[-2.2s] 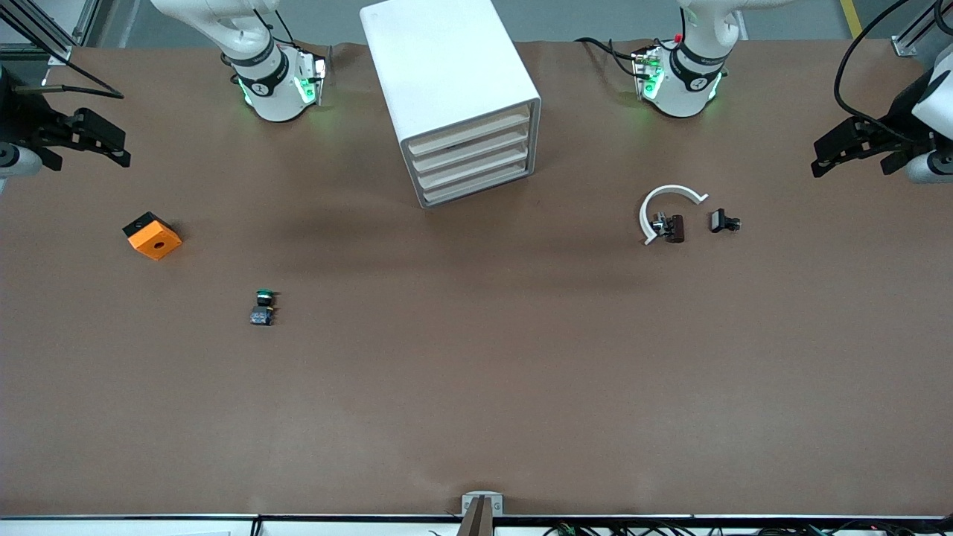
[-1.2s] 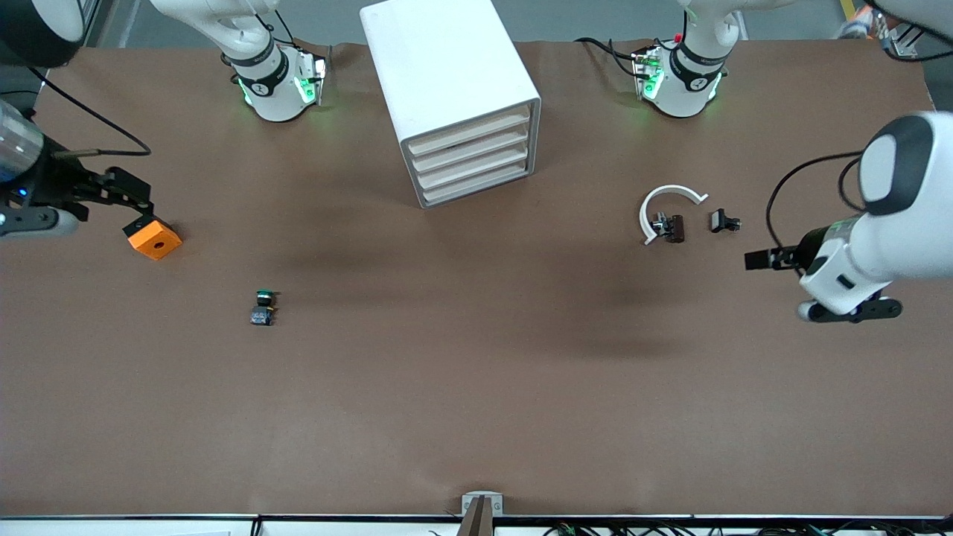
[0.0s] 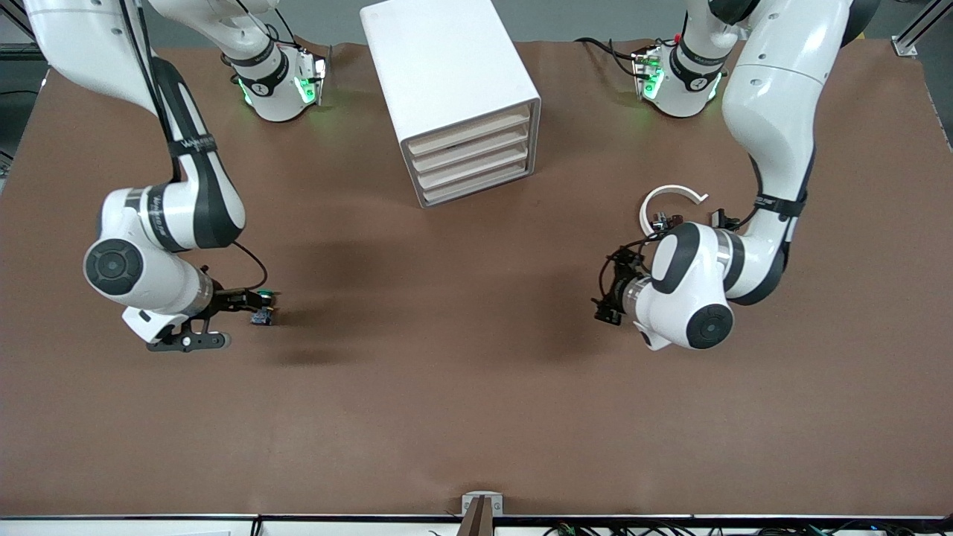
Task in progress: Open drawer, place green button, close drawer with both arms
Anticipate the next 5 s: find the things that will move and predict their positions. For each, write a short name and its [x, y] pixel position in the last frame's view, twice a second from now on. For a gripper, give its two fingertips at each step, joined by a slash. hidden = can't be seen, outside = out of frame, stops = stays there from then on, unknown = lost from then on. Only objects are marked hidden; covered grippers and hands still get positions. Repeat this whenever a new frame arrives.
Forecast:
green push button: [262, 308] [262, 308] [262, 308] [262, 308] [262, 308] [270, 298] [283, 277] [334, 242] [400, 219] [441, 208] hidden
white drawer: [463, 141] [463, 141] [463, 141] [463, 141] [463, 141] [467, 151] [474, 170] [479, 183] stops
robot's left gripper: [596, 298]/[610, 259] [545, 276]/[551, 237] [493, 222]/[492, 195] [480, 184]/[477, 165] [476, 174]/[474, 161] [477, 172]/[476, 167] [489, 203]/[488, 198] [494, 229]/[491, 214] [519, 279]/[511, 246] [577, 323]/[568, 284] [632, 332]/[626, 283]
robot's right gripper: [210, 311]/[254, 308] [231, 326]/[271, 325] [238, 321]/[277, 321] [247, 313]/[284, 314] [257, 314]/[278, 315] [258, 316]/[275, 317] [266, 292]/[284, 296] [326, 245]/[343, 255] [385, 218]/[400, 230] [440, 205]/[452, 218] [463, 192]/[473, 207]

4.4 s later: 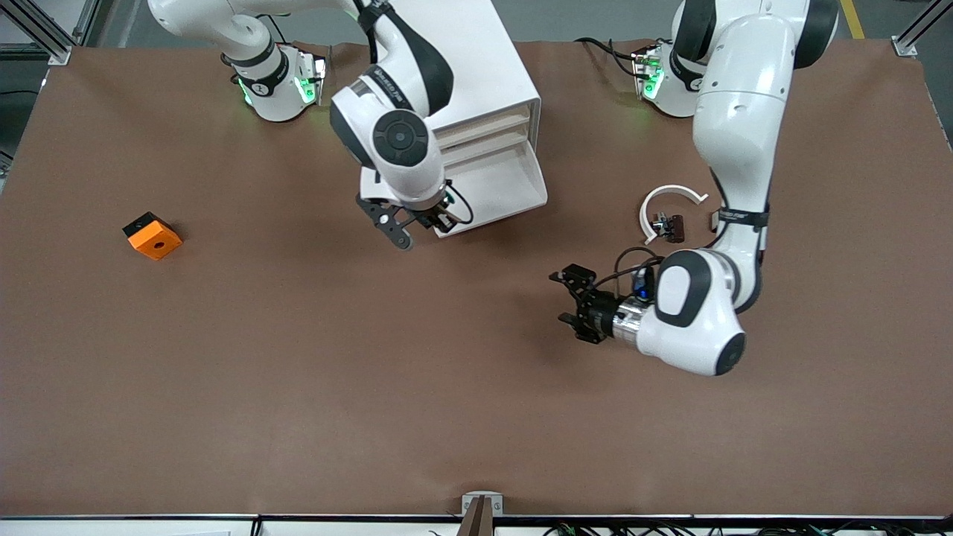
green push button: [441, 208] hidden hidden hidden hidden [484, 194] [484, 194] [484, 194] hidden hidden hidden
white drawer: [479, 183] [479, 183] [479, 183] [479, 183] [479, 183] [479, 183] [479, 183] [479, 182] [474, 169] [468, 155] [463, 143]
robot's left gripper: [560, 314]/[551, 277] [621, 331]/[613, 286] [661, 335]/[655, 283] [671, 332]/[676, 280] [664, 323]/[678, 275] [639, 319]/[662, 276] [572, 309]/[601, 274] [503, 283]/[536, 259] [474, 254]/[509, 237] [461, 224]/[495, 209] [447, 195]/[481, 182]
robot's right gripper: [425, 208]/[438, 222] [462, 194]/[472, 208] [467, 192]/[475, 206] [476, 188]/[484, 203] [473, 181]/[490, 212] [416, 167]/[442, 206] [289, 181]/[333, 208] [169, 206]/[221, 215] [114, 208]/[168, 209] [84, 208]/[138, 207] [70, 202]/[128, 199]

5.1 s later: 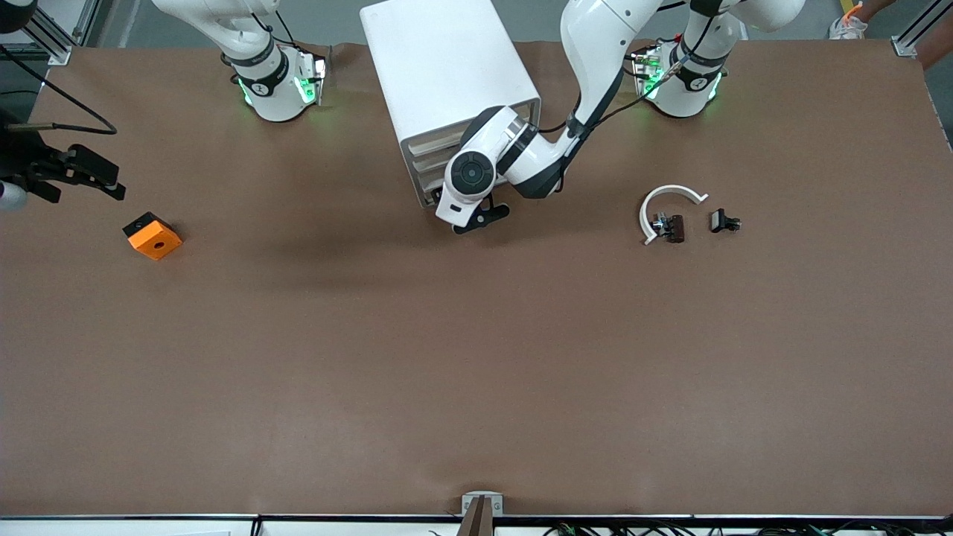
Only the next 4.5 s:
robot's left gripper: [446, 193]/[480, 180] [448, 207]/[481, 191] [522, 302]/[554, 277] [637, 342]/[668, 310] [746, 329]/[783, 298] [805, 255]/[855, 236] [808, 217]/[863, 207] [807, 199]/[866, 194] [803, 191]/[867, 190] [823, 184]/[889, 182]
robot's right gripper: [65, 199]/[124, 196] [50, 193]/[111, 190] stops

